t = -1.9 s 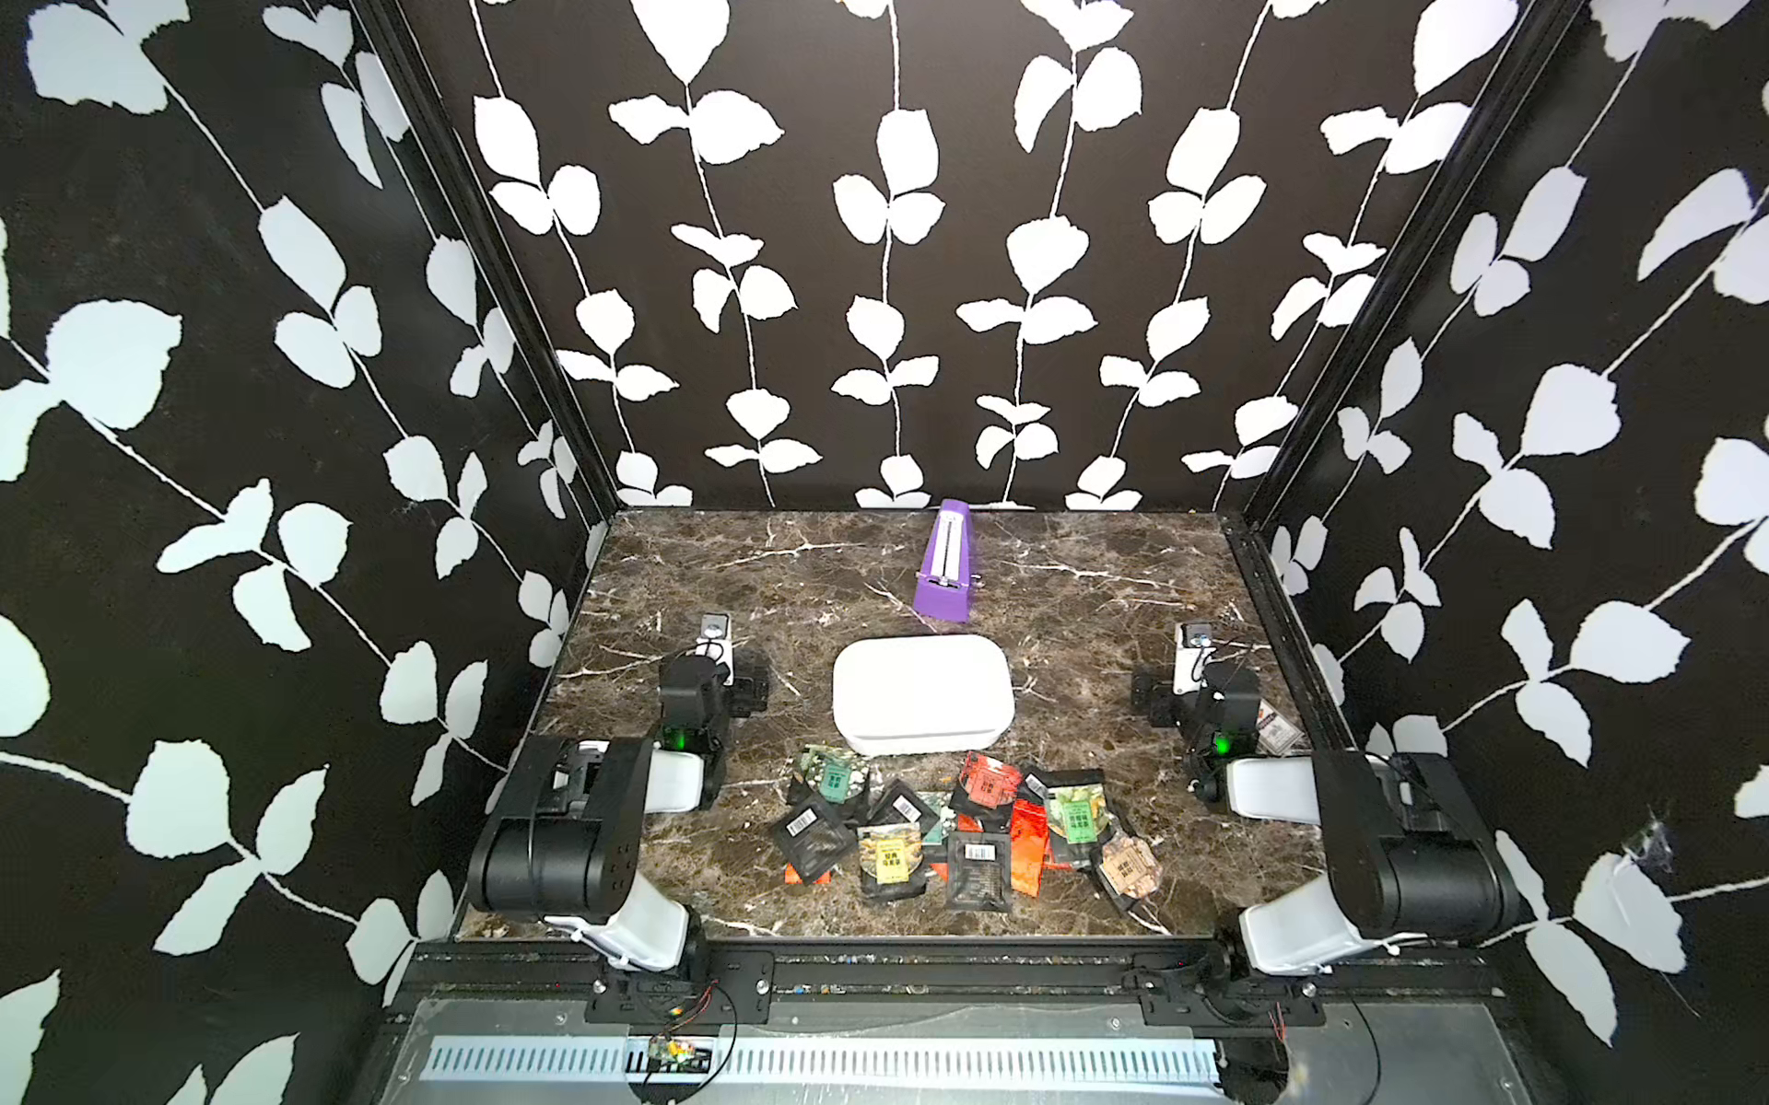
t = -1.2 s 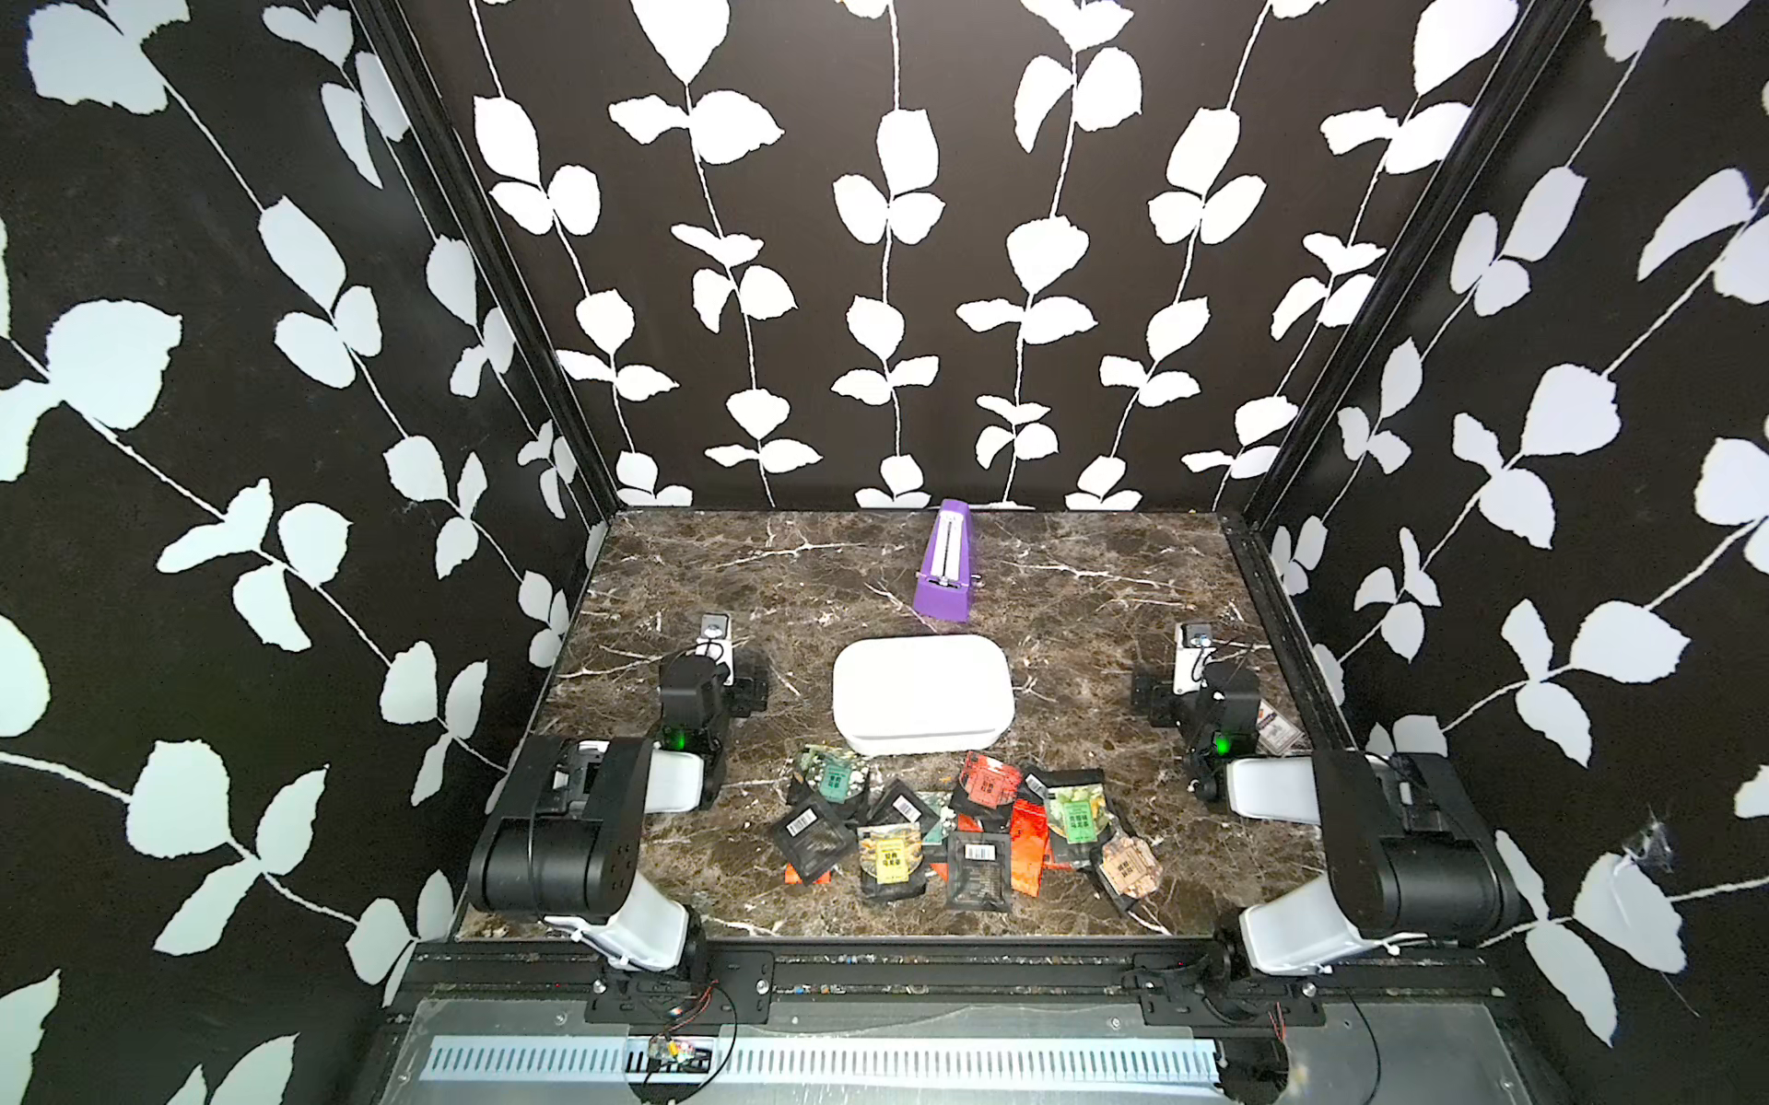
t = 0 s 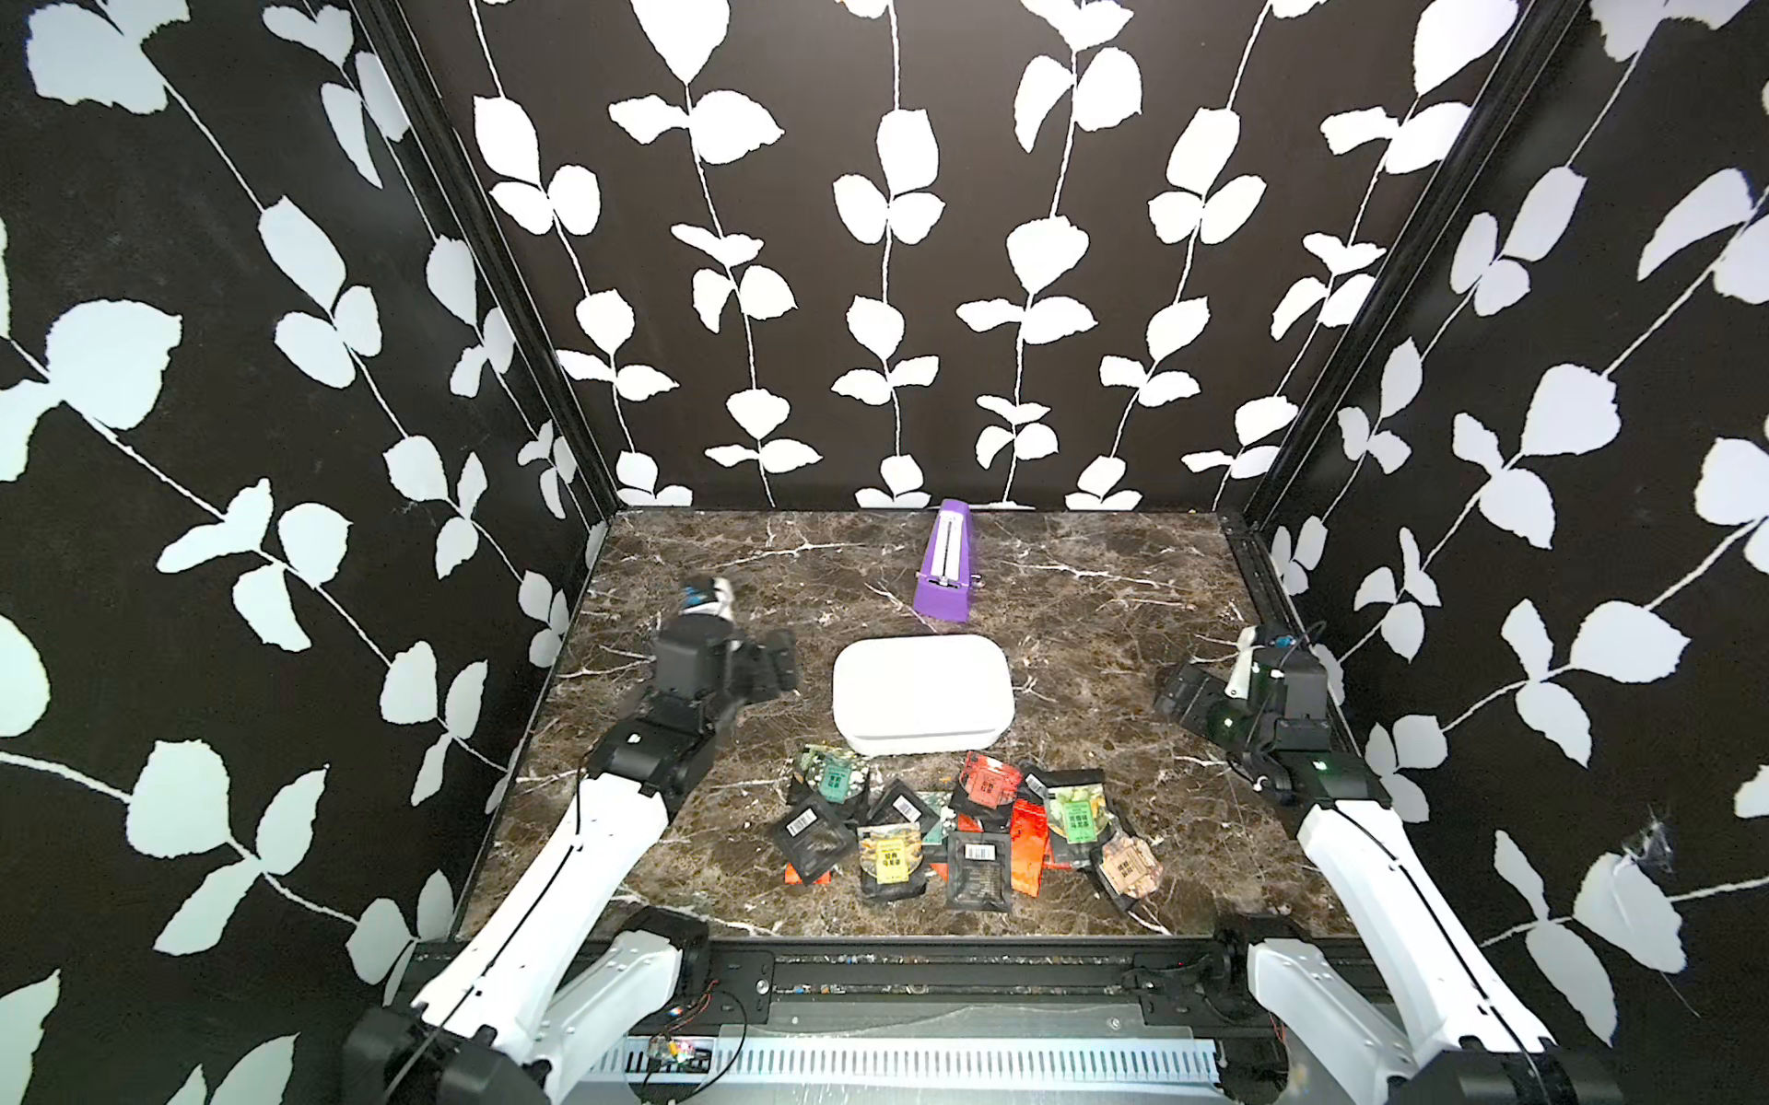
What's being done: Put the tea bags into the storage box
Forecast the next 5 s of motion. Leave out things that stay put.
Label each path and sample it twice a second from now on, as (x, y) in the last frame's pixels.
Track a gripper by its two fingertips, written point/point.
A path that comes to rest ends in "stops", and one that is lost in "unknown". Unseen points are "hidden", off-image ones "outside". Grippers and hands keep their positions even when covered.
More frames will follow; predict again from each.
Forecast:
robot's left gripper: (727, 652)/(788, 636) (916, 721)/(963, 728) (1010, 814)/(1045, 821) (1035, 818)/(1060, 821) (1049, 814)/(1070, 816) (1043, 820)/(1062, 821) (1060, 824)/(1067, 824) (1064, 824)/(1064, 824) (1069, 804)/(1069, 804) (1051, 777)/(1060, 779) (1049, 809)/(1069, 811)
robot's right gripper: (1156, 673)/(1213, 704) (1107, 721)/(1132, 732) (1093, 774)/(1101, 778) (1089, 787)/(1092, 789) (1092, 798)/(1096, 799) (1093, 799)/(1098, 801) (1093, 799)/(1098, 801) (1093, 795)/(1102, 800) (1105, 780)/(1125, 789) (1113, 794)/(1114, 795) (1092, 801)/(1092, 801)

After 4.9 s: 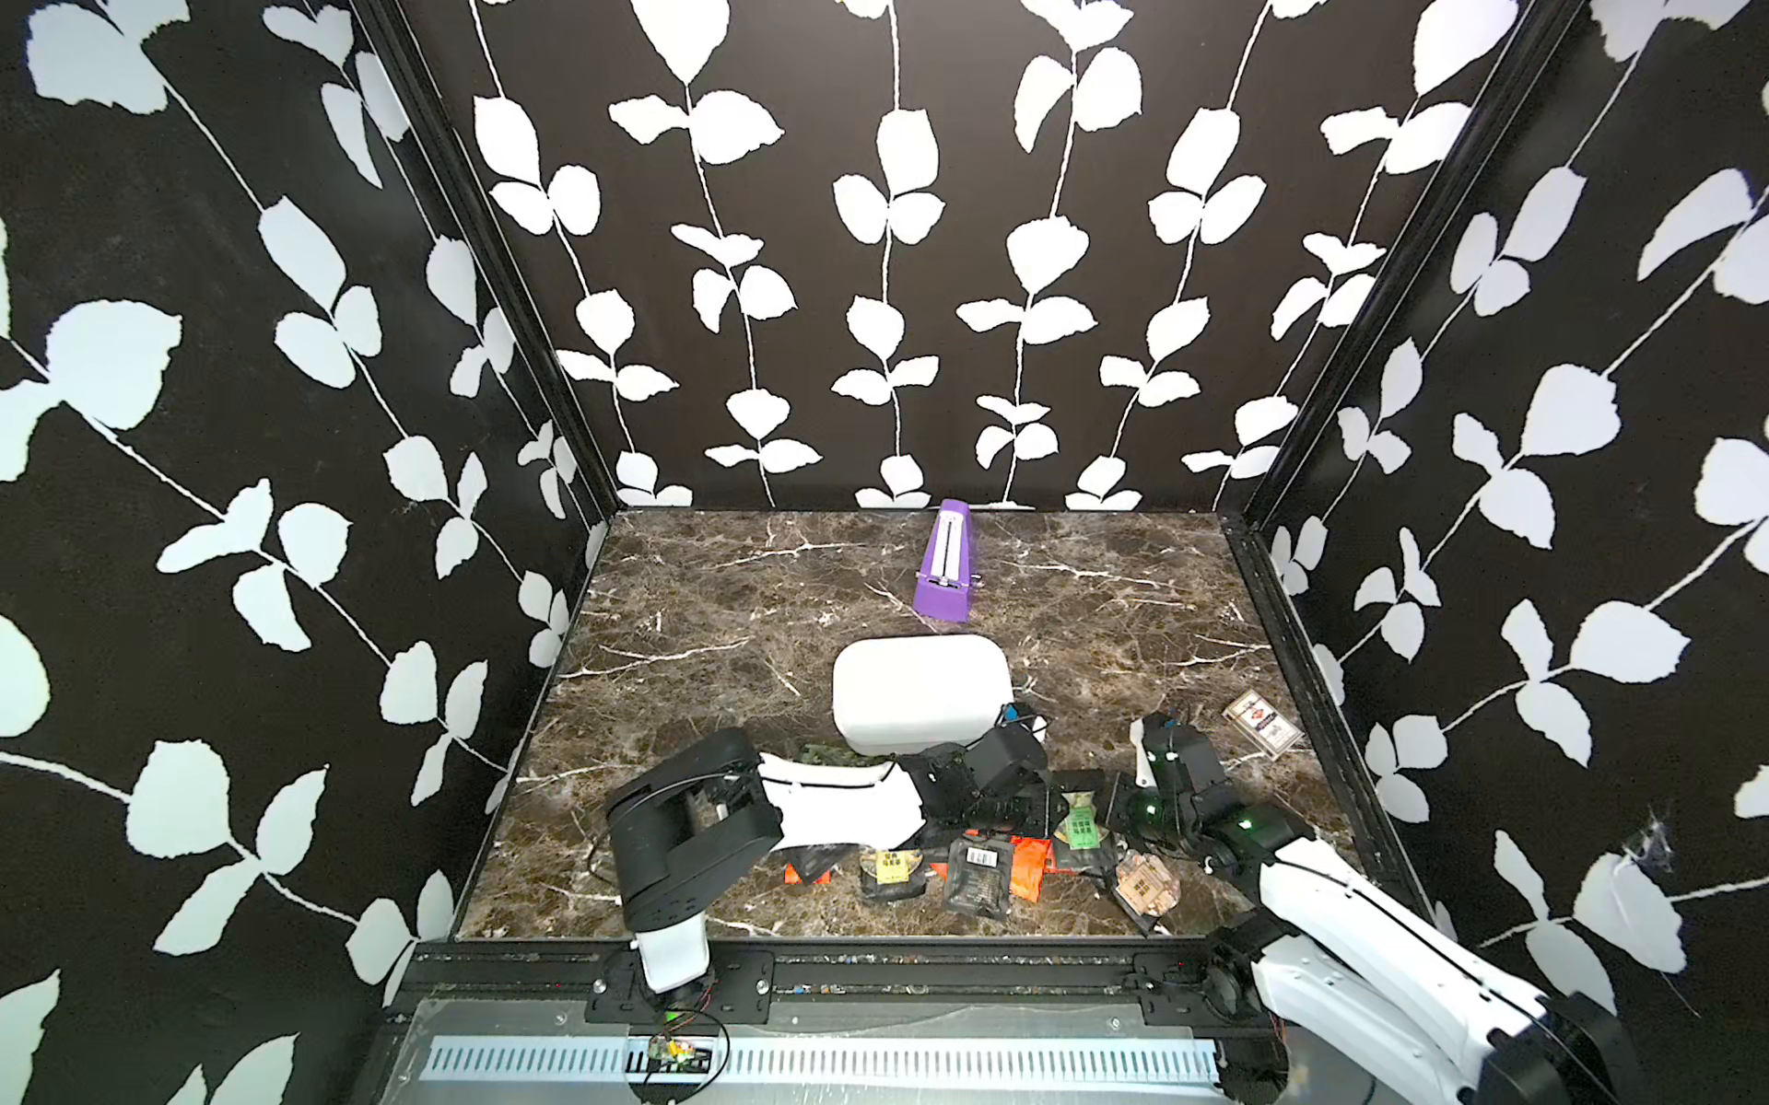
tea bag with green label: (1078, 818) (1080, 818) (1081, 818) (1083, 818) (1086, 813) (1086, 812) (1086, 815) (1061, 762) (1013, 707) (957, 671) (959, 681)
robot's left gripper: (1051, 807)/(1068, 809) (1050, 816)/(1071, 816) (1060, 824)/(1070, 823) (1071, 822)/(1076, 822) (1080, 817)/(1086, 816) (1088, 815)/(1092, 814) (1084, 822)/(1084, 822) (1087, 798)/(1087, 798) (1005, 693)/(1005, 693) (956, 659)/(956, 659) (952, 663)/(964, 663)
robot's right gripper: (1092, 798)/(1092, 798) (1096, 810)/(1096, 810) (1097, 810)/(1097, 810) (1097, 811)/(1097, 811) (1098, 810)/(1098, 810) (1099, 805)/(1099, 805) (1100, 805)/(1100, 805) (1135, 785)/(1135, 785) (1128, 796)/(1138, 800) (1126, 797)/(1137, 802) (1128, 806)/(1144, 814)

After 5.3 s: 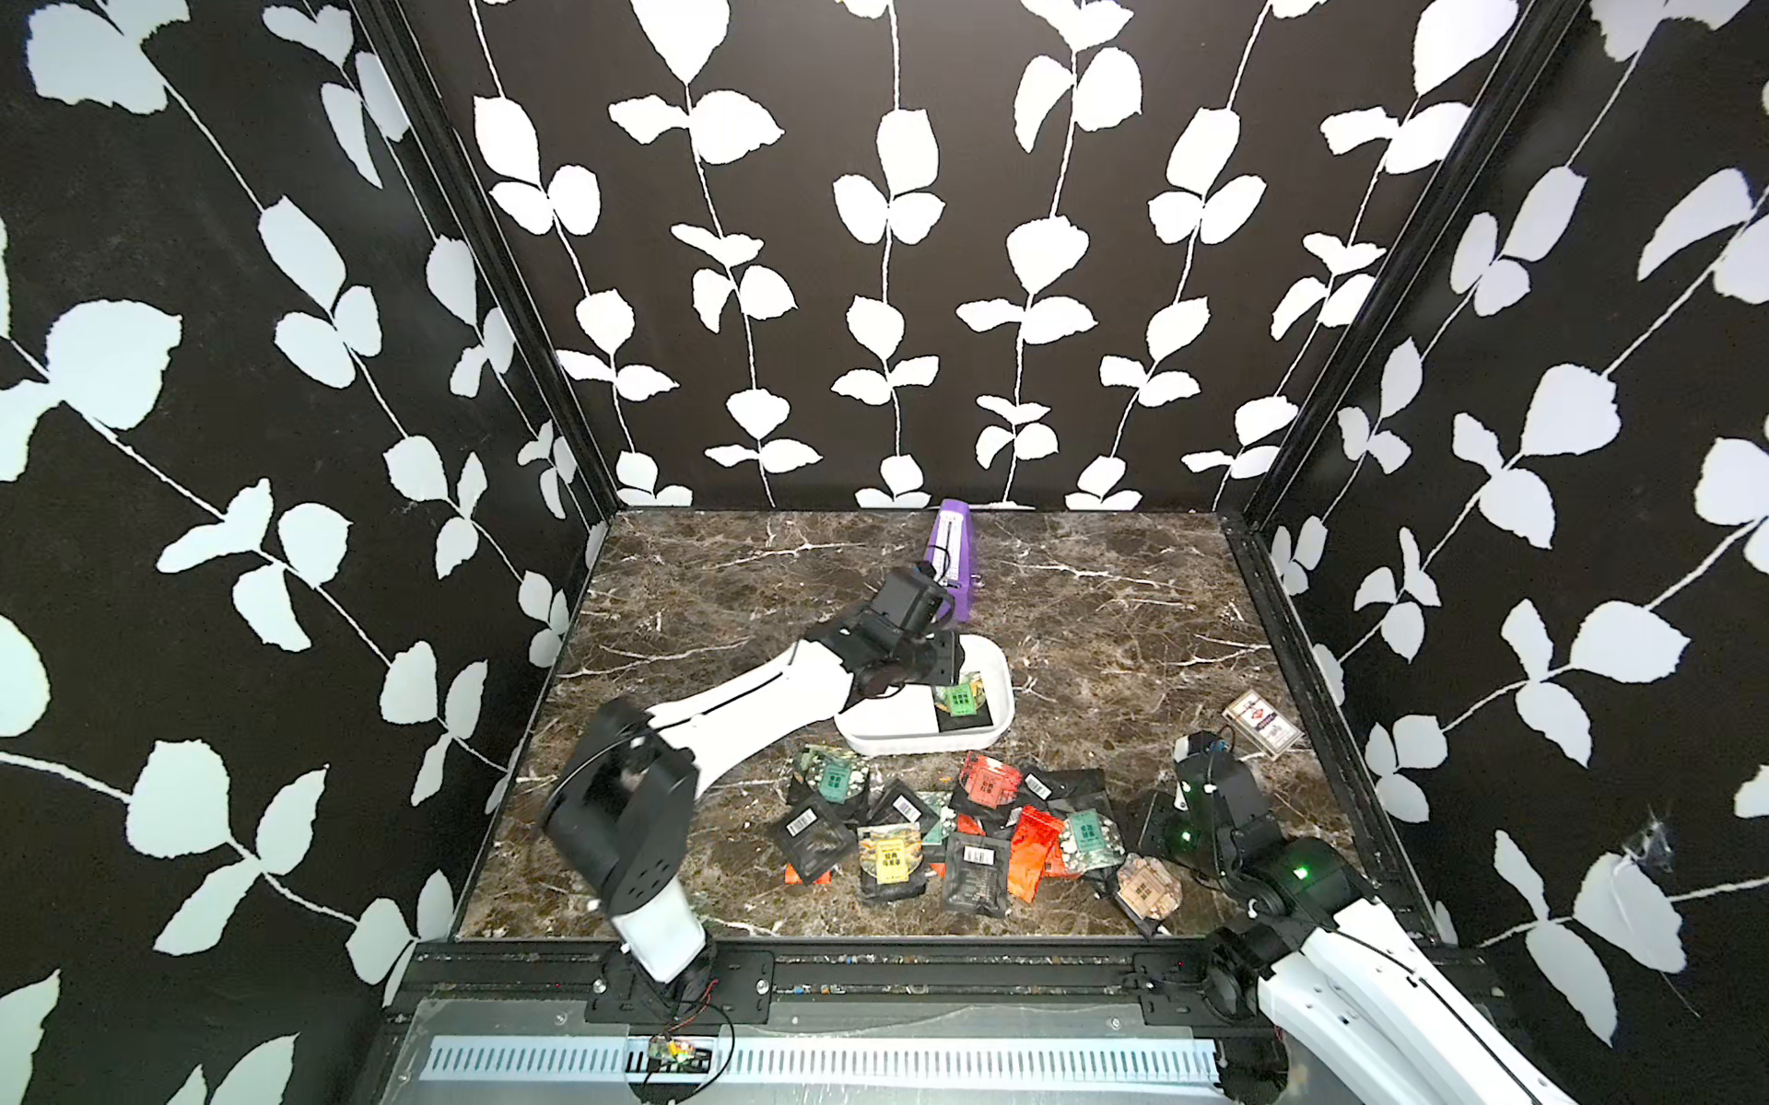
tea bag with teal label: (1089, 840) (1089, 840) (1089, 840) (1090, 840) (1092, 840) (1091, 840) (1090, 840) (1089, 840) (1089, 840) (1093, 828) (1104, 799)
robot's left gripper: (932, 654)/(961, 655) (988, 714)/(1010, 719) (1053, 832)/(1053, 832) (1082, 836)/(1082, 836) (1080, 835)/(1080, 835) (1073, 837)/(1073, 837) (1071, 838)/(1072, 838) (1071, 837)/(1071, 837) (1073, 836)/(1073, 836) (1072, 828)/(1072, 828) (1042, 751)/(1049, 753)
robot's right gripper: (1125, 808)/(1143, 816) (1109, 806)/(1130, 815) (1112, 815)/(1132, 826) (1111, 823)/(1131, 835) (1108, 820)/(1128, 832) (1102, 817)/(1121, 829) (1097, 818)/(1114, 828) (1089, 813)/(1099, 820) (1085, 814)/(1094, 819) (1089, 818)/(1089, 818) (1111, 782)/(1111, 782)

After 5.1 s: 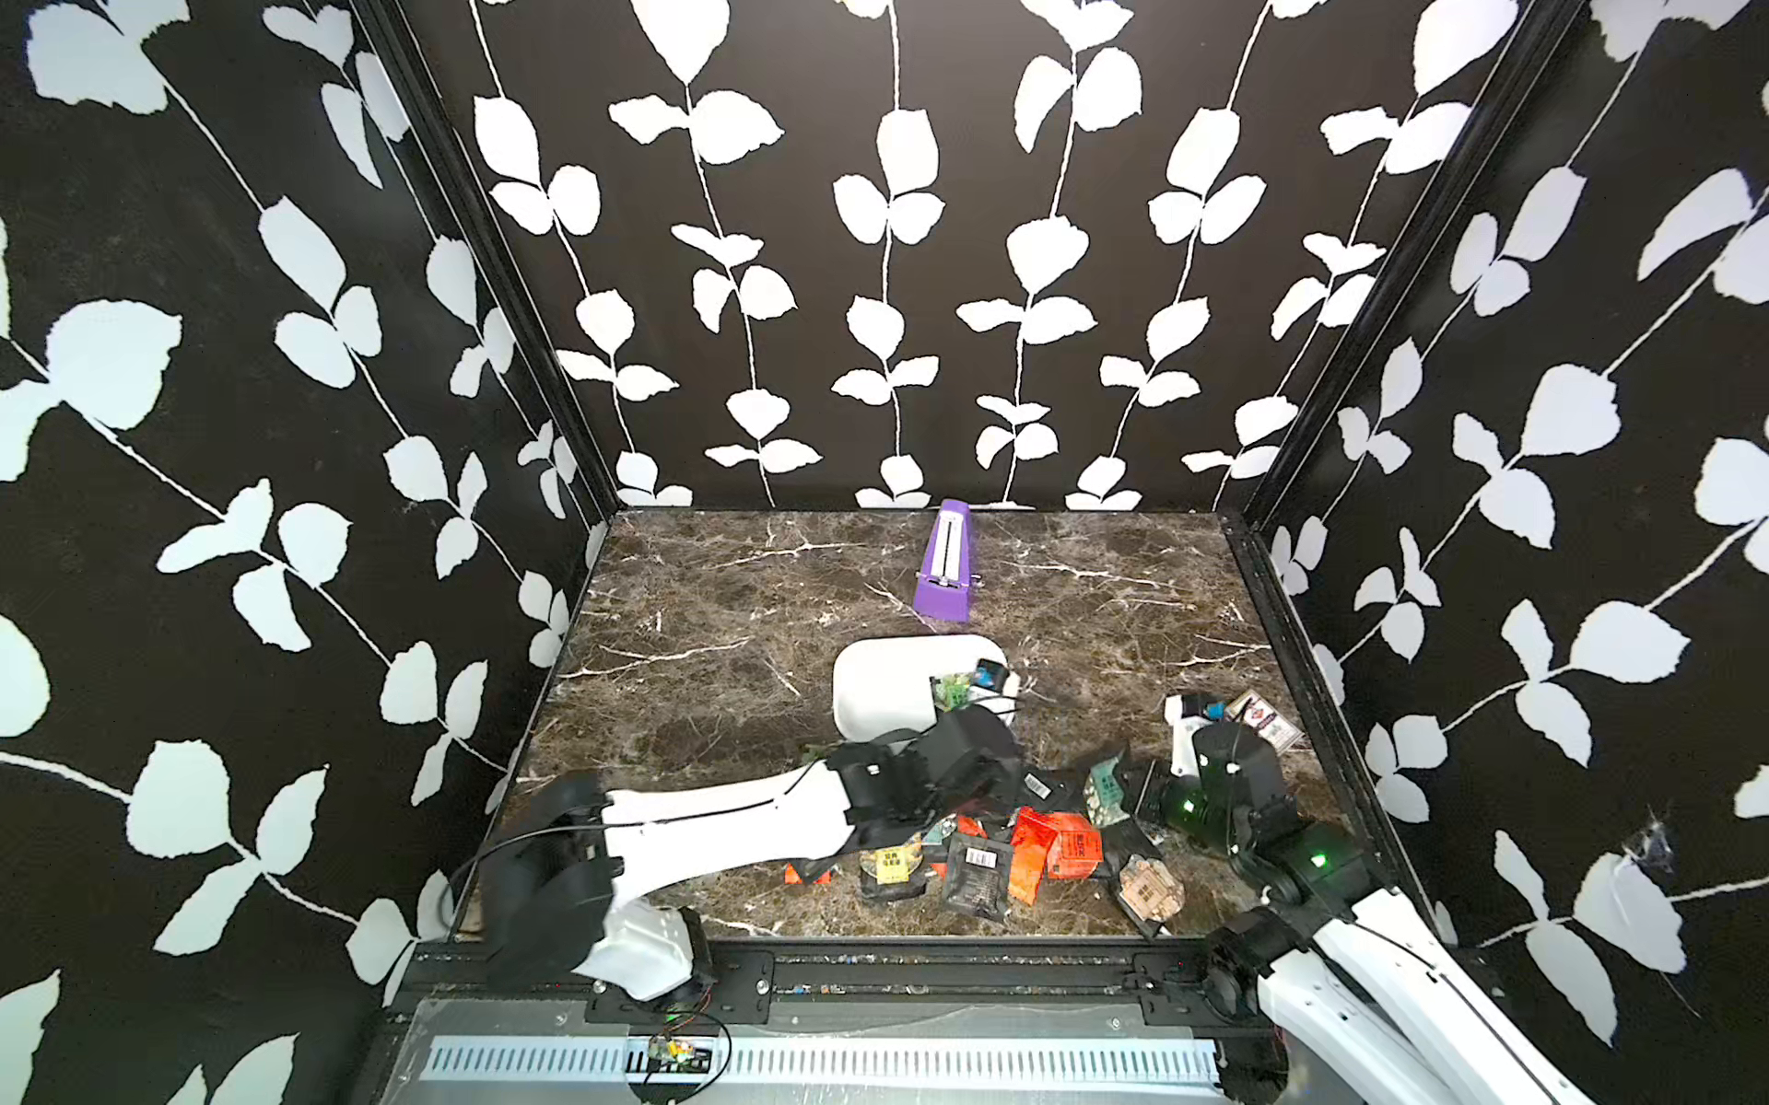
tea bag with teal label: (1106, 793) (1010, 697) (933, 684) (893, 704) stops
tea bag with beige label: (1147, 890) (1147, 890) (1147, 890) (1147, 890) (1147, 890) (1146, 890) (1143, 890) (1123, 875) (1101, 855) stops
tea bag with red label: (1072, 845) (1072, 845) (1072, 845) (1072, 845) (1072, 845) (1072, 845) (1072, 843) (1058, 828) (1039, 809) (1039, 809) hidden
robot's left gripper: (1011, 744)/(1021, 748) (845, 737)/(904, 740) (818, 767)/(879, 762) (834, 764)/(887, 761) (902, 765)/(941, 770) (1003, 819)/(1040, 832) (1026, 848)/(1064, 861) (1019, 839)/(1058, 851) (1021, 838)/(1055, 844) (1044, 841)/(1075, 846) (1055, 844)/(1083, 848)
robot's right gripper: (1112, 771)/(1112, 771) (1019, 681)/(1019, 681) (919, 652)/(919, 652) (936, 639)/(956, 643) (1030, 687)/(1050, 691) (1130, 807)/(1149, 818) (1134, 860)/(1161, 879) (1103, 839)/(1125, 860) (1103, 824)/(1123, 839) (1124, 840)/(1124, 840) (1129, 844)/(1129, 844)

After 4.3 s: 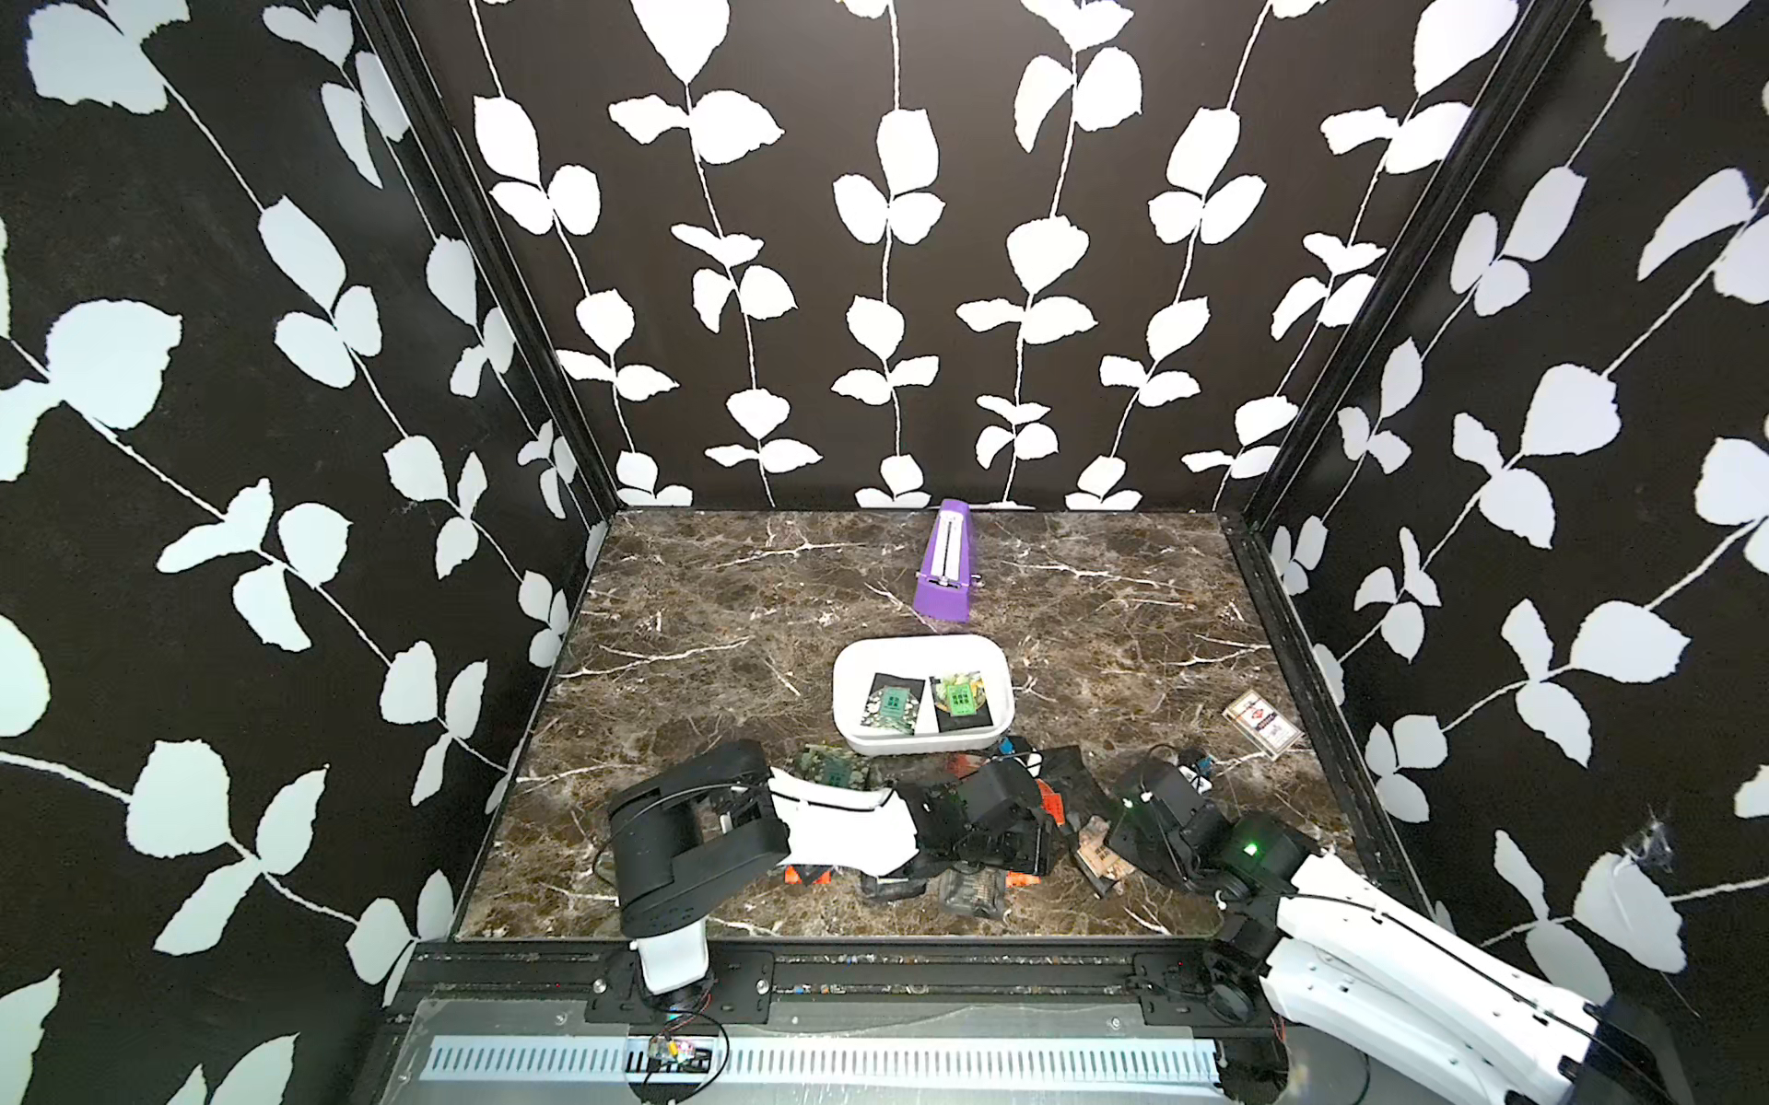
tea bag with beige label: (1103, 854) (1106, 852) (1108, 851) (1108, 851) (1103, 843) (1050, 790) (998, 738) (956, 688) (956, 691) (959, 702) hidden
robot's left gripper: (1035, 842)/(1066, 847) (1055, 842)/(1084, 846) (1060, 851)/(1087, 854) (1079, 861)/(1095, 862) (1088, 854)/(1100, 855) (1086, 853)/(1086, 853) (1049, 757)/(1049, 757) (953, 667)/(954, 667) (937, 684)/(962, 686) (921, 639)/(947, 642) (1023, 759)/(1024, 759)
robot's right gripper: (1120, 830)/(1122, 832) (1128, 843)/(1128, 843) (1126, 842)/(1126, 842) (1125, 841)/(1125, 841) (1122, 839)/(1122, 839) (1132, 841)/(1132, 841) (1150, 800)/(1164, 809) (1114, 787)/(1151, 809) (1104, 784)/(1155, 816) (1109, 781)/(1160, 815) (1102, 777)/(1120, 789)

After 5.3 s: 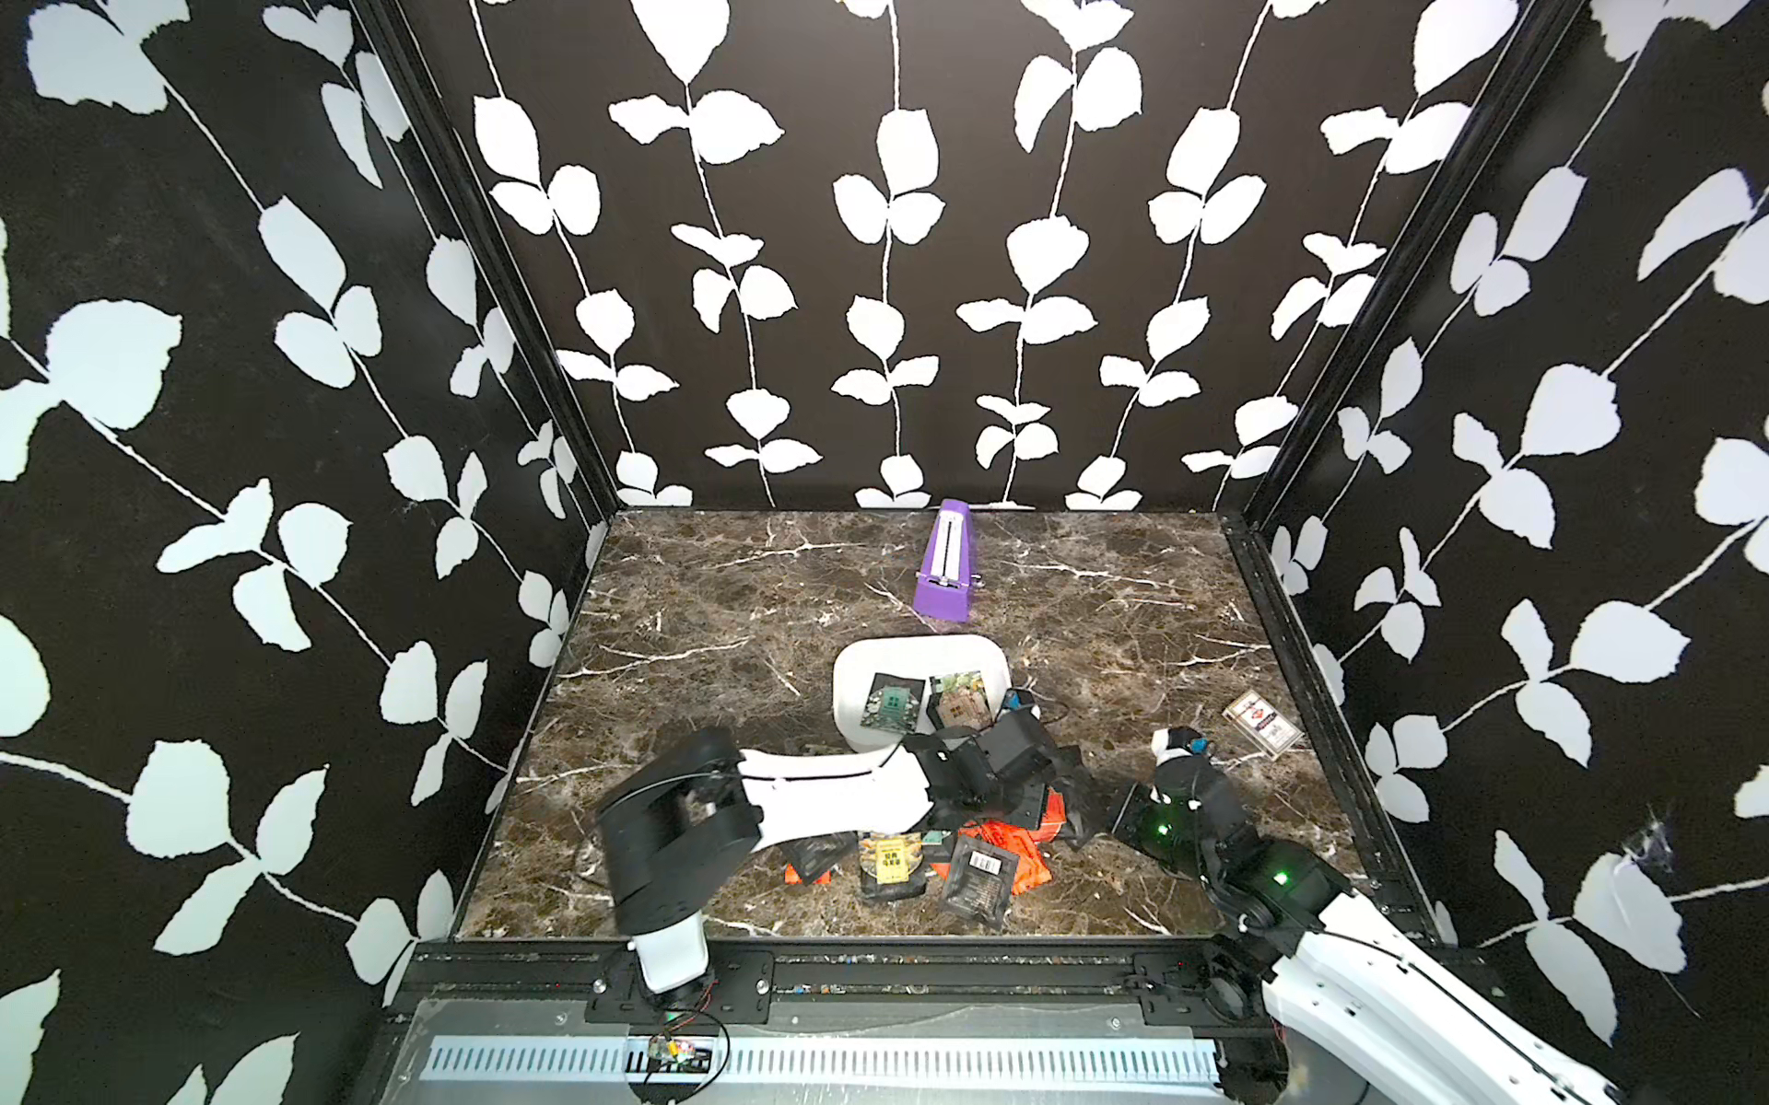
tea bag with red label: (1036, 809) (1040, 809) (1042, 809) (1043, 809) (1046, 809) (1051, 806) (1060, 797) (1070, 787) (1059, 743) (972, 675) (934, 671)
robot's left gripper: (1031, 788)/(1031, 788) (1040, 793)/(1040, 793) (1038, 794)/(1038, 794) (1035, 800)/(1035, 800) (1034, 801)/(1034, 801) (1035, 801)/(1035, 801) (1035, 802)/(1035, 802) (1036, 773)/(1042, 774) (935, 738)/(962, 743) (855, 739)/(893, 738) (859, 749)/(894, 748)
robot's right gripper: (1092, 791)/(1106, 801) (1079, 792)/(1092, 799) (1072, 783)/(1084, 790) (1067, 786)/(1080, 794) (1062, 789)/(1077, 798) (1054, 791)/(1066, 799) (1057, 798)/(1057, 798) (1078, 795)/(1078, 795) (1091, 728)/(1091, 728) (974, 631)/(974, 631) (956, 636)/(985, 645)

